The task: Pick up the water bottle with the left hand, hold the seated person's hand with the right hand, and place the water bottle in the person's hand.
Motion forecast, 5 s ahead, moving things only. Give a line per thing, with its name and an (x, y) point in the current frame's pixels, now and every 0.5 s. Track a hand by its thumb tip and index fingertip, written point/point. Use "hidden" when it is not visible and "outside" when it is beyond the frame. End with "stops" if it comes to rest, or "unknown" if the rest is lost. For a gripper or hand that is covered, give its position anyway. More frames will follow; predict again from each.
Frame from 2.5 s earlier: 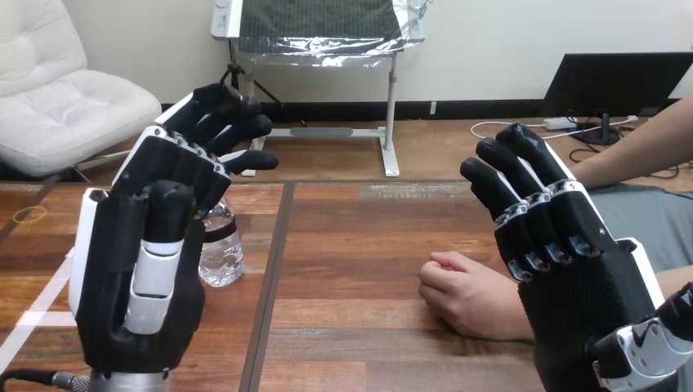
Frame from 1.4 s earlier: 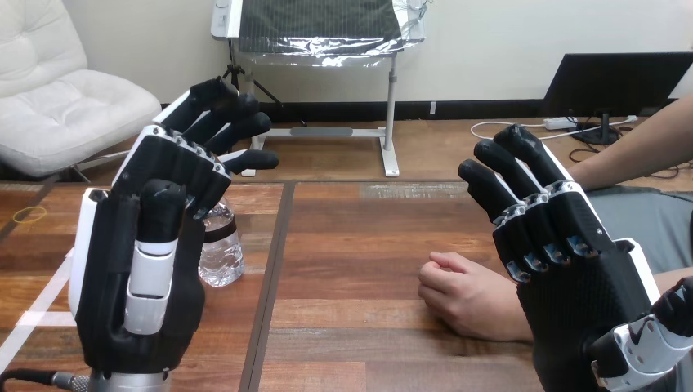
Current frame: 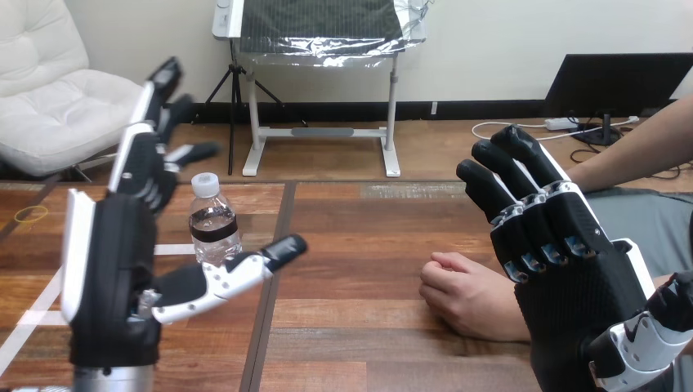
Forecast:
left robot hand: (302, 241)/(175, 61) (273, 229)/(137, 63) (245, 212)/(109, 65) (237, 195)/(104, 61) (238, 178)/(112, 62) (243, 172)/(122, 74) (250, 180)/(147, 97) (259, 185)/(162, 114) (267, 189)/(175, 126) (272, 191)/(183, 133) (271, 196)/(183, 141)
right robot hand: (683, 282)/(496, 134) (681, 280)/(494, 135) (679, 279)/(493, 135) (679, 279)/(492, 136) (678, 278)/(489, 136) (677, 277)/(486, 139) stops

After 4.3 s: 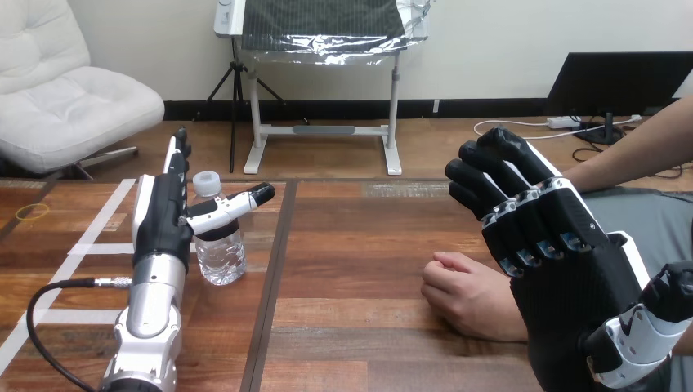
clear water bottle with white cap: (218, 231) (218, 231) (218, 231) (218, 231) (218, 231) (218, 231) (218, 231) (218, 231) (220, 230) (226, 230) (232, 233)
left robot hand: (272, 191)/(182, 130) (272, 193)/(184, 136) (270, 200)/(183, 147) (269, 207)/(181, 157) (268, 210)/(181, 164) (268, 214)/(181, 168) (268, 217)/(182, 171) (271, 220)/(184, 173) (274, 221)/(193, 179) (275, 223)/(205, 190) (272, 221)/(213, 195)

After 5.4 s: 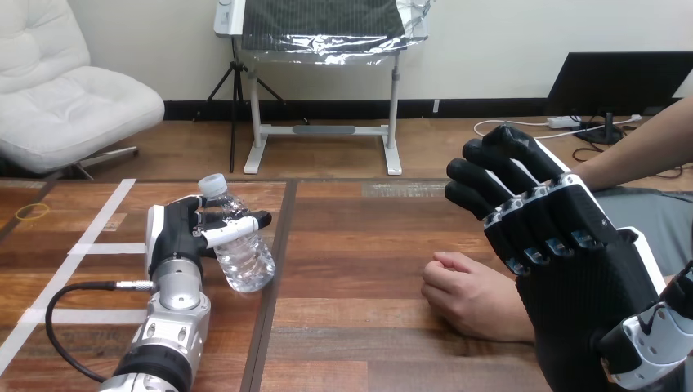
clear water bottle with white cap: (237, 235) (241, 231) (244, 227) (246, 230) (243, 261) (236, 282) (238, 287) (240, 282) (243, 263) (248, 231) (257, 183)
left robot hand: (270, 218)/(218, 199) (274, 213)/(221, 193) (277, 208)/(225, 187) (280, 210)/(227, 187) (278, 239)/(225, 213) (273, 259)/(218, 234) (276, 266)/(220, 237) (281, 264)/(223, 228) (287, 250)/(228, 201) (298, 224)/(237, 164) (314, 185)/(251, 113)
right robot hand: (691, 267)/(487, 135) (683, 266)/(483, 140) (673, 265)/(478, 145) (652, 263)/(473, 154) (585, 262)/(468, 181) (528, 276)/(461, 208) (502, 291)/(467, 213) (487, 297)/(472, 212) (487, 289)/(478, 203) (491, 280)/(485, 188) (498, 270)/(495, 174)

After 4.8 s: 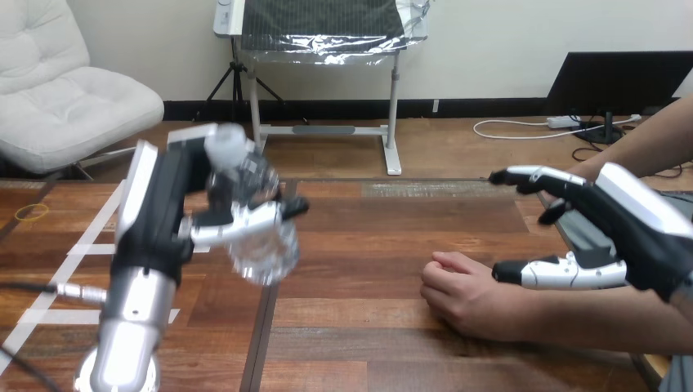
clear water bottle with white cap: (252, 207) (264, 148) (278, 97) (285, 76) (286, 78) (285, 78) (285, 79) (285, 80) (281, 84) stops
left robot hand: (306, 205)/(244, 136) (325, 155)/(261, 78) (350, 107)/(287, 22) (362, 89)/(300, 6) (363, 91)/(301, 7) (362, 90)/(300, 7) (361, 91)/(299, 7) (361, 92)/(299, 8) (356, 95)/(295, 12) stops
right robot hand: (494, 272)/(491, 178) (504, 266)/(501, 169) (518, 261)/(517, 164) (524, 274)/(526, 187) (525, 299)/(523, 222) (523, 308)/(518, 227) (526, 318)/(518, 234) (530, 329)/(519, 240) (536, 348)/(518, 258) (547, 362)/(521, 271) (551, 369)/(521, 280)

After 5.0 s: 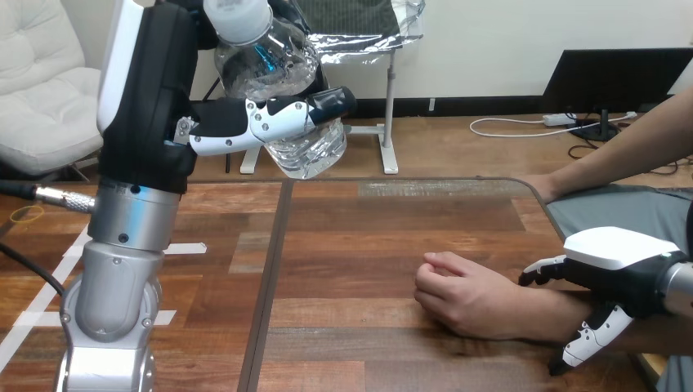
clear water bottle with white cap: (279, 88) (277, 90) (276, 88) (272, 87) (264, 84) stops
left robot hand: (353, 99)/(291, 15) (351, 102)/(289, 17) (348, 98)/(285, 14) (345, 96)/(282, 12) (338, 93)/(274, 8) stops
right robot hand: (551, 369)/(521, 280) (561, 370)/(530, 285) (568, 374)/(545, 287) (567, 374)/(550, 286) (561, 368)/(548, 283) (555, 361)/(543, 278) (551, 356)/(539, 274) (552, 355)/(538, 272) (552, 352)/(537, 269) (551, 347)/(536, 263) (550, 339)/(537, 256)
person's left hand: (424, 256)/(424, 272) (420, 258)/(422, 273) (421, 259)/(423, 274) (420, 260)/(424, 275) (417, 260)/(422, 276) (414, 261)/(418, 276) (412, 258)/(414, 275) (412, 253)/(408, 272) (412, 248)/(404, 267) (412, 243)/(401, 262) (412, 233)/(400, 250)

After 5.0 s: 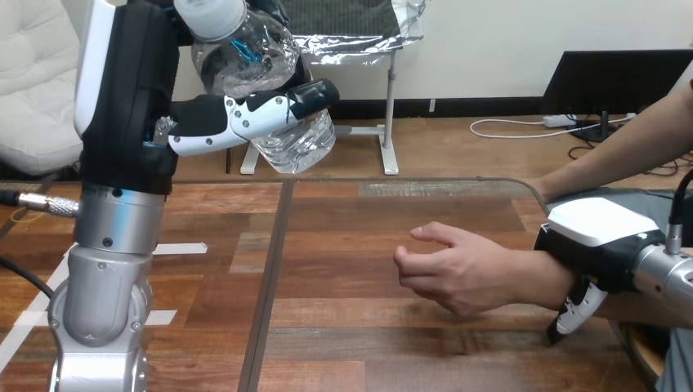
clear water bottle with white cap: (261, 82) (261, 82) (261, 82) (261, 82) (261, 83) (262, 90) (265, 106) (281, 133) (287, 140) (297, 145) (308, 151)
left robot hand: (336, 91)/(270, 7) (336, 91)/(270, 7) (336, 91)/(270, 7) (336, 91)/(270, 7) (336, 91)/(270, 7) (334, 97)/(271, 15) (328, 108)/(273, 35) (335, 134)/(288, 75) (338, 138)/(295, 86) (343, 140)/(304, 93) (354, 145)/(320, 103)
right robot hand: (550, 339)/(537, 256) (547, 330)/(536, 248) (547, 330)/(537, 247) (547, 329)/(539, 246) (549, 329)/(539, 245) (548, 325)/(538, 241) (544, 318)/(535, 235) (526, 291)/(523, 208) (513, 277)/(513, 194) (504, 266)/(506, 181) (497, 257)/(500, 173)
person's left hand: (412, 233)/(400, 250) (410, 223)/(391, 240) (411, 220)/(384, 242) (412, 218)/(384, 241) (414, 216)/(384, 241) (412, 212)/(381, 239) (409, 206)/(375, 237) (390, 184)/(355, 228) (375, 175)/(343, 225) (365, 166)/(331, 213) (359, 162)/(325, 200)

